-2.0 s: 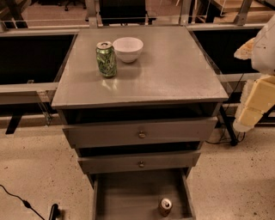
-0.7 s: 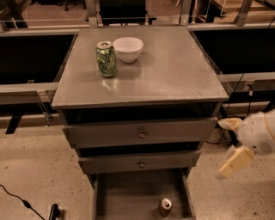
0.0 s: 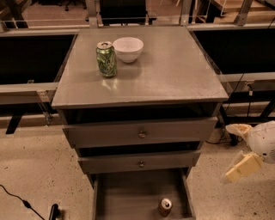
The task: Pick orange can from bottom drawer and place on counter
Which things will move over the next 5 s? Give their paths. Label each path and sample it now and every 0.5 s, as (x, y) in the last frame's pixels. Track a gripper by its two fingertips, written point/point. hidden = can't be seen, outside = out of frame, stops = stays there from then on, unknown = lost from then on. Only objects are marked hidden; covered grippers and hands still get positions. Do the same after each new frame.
robot gripper: (226, 128)/(224, 180) (214, 145)/(211, 189) (205, 154)/(201, 196) (198, 160)/(194, 202) (191, 166)/(187, 208) (186, 167)/(184, 212) (181, 168)/(182, 216) (175, 173)/(177, 217) (171, 180)/(173, 218) (171, 182)/(172, 218) (169, 185)/(170, 218)

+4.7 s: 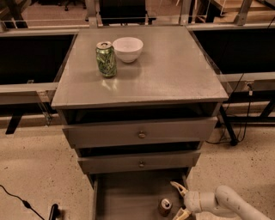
orange can: (165, 207) (165, 207) (165, 207) (165, 207) (165, 207) (165, 207) (166, 204) (168, 200) (173, 195) (171, 193) (171, 189)
robot gripper: (171, 183)/(172, 218) (169, 186)/(169, 218) (167, 189)/(165, 218) (164, 193)/(162, 218) (162, 196)/(160, 215) (160, 197)/(159, 213) (162, 194)/(160, 209) (164, 190)/(163, 204) (169, 184)/(168, 200) (165, 183)/(165, 199) (165, 179)/(166, 196)

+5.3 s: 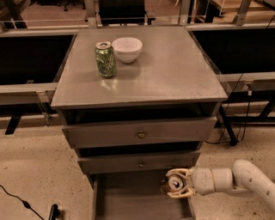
orange can: (172, 185) (181, 169) (183, 146) (186, 118) (185, 100) (187, 84) (190, 69) (189, 58) (185, 59) (183, 63) (181, 67)
robot gripper: (166, 175)/(168, 194) (176, 158)/(178, 179) (178, 134)/(179, 156) (179, 104)/(178, 126) (177, 82)/(174, 104) (179, 65)/(176, 87) (181, 49)/(177, 70) (183, 39)/(178, 56) (181, 41)/(174, 55) (180, 45)/(173, 58) (179, 49)/(172, 60)

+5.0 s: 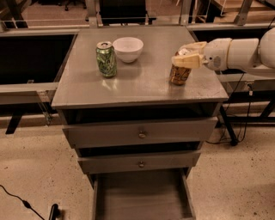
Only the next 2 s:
robot gripper: (179, 49)/(172, 60) (183, 47)/(172, 62) (192, 41)/(171, 70) (197, 33)/(177, 71) (208, 22)/(190, 70)

